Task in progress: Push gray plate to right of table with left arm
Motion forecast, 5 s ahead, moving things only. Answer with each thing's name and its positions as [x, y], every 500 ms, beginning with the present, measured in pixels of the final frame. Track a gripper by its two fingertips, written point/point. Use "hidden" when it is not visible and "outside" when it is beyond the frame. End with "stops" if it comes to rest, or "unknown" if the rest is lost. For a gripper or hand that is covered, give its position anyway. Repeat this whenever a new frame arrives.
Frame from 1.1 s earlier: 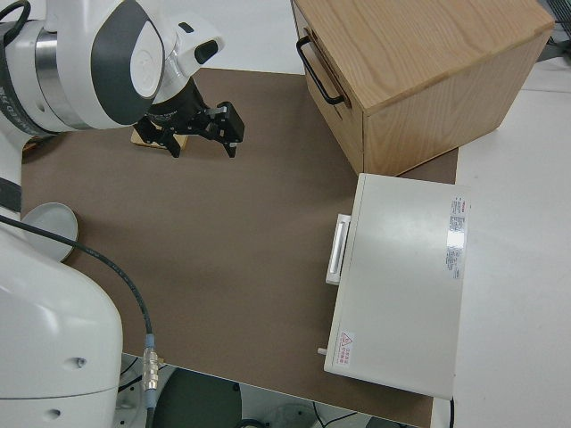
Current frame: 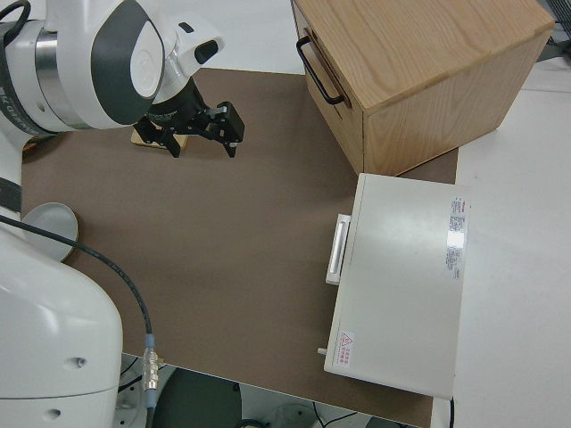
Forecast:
gray plate: [46, 235] [46, 235] [46, 235] [46, 235] [46, 235] [52, 234] [65, 233] [90, 233] [138, 238] [186, 243] [193, 244]
left gripper: outside outside [3, 224]/[18, 220] [6, 227]/[24, 223] [9, 232]/[29, 228] [13, 235]/[36, 232] [19, 234]/[44, 231] [38, 235]/[65, 233] [84, 241]/[110, 240] [130, 246]/[156, 247] [119, 233]/[148, 232]

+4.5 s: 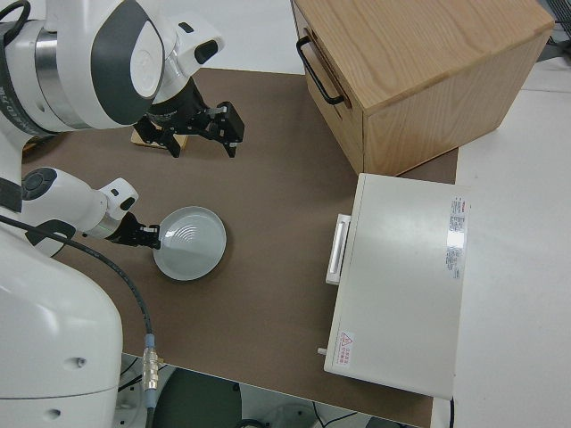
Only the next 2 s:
gray plate: [189, 243] [193, 244] [198, 244] stops
left gripper: [133, 246]/[159, 247] [118, 232]/[147, 231] [103, 217]/[135, 216] [79, 200]/[112, 199] [46, 184]/[79, 186]

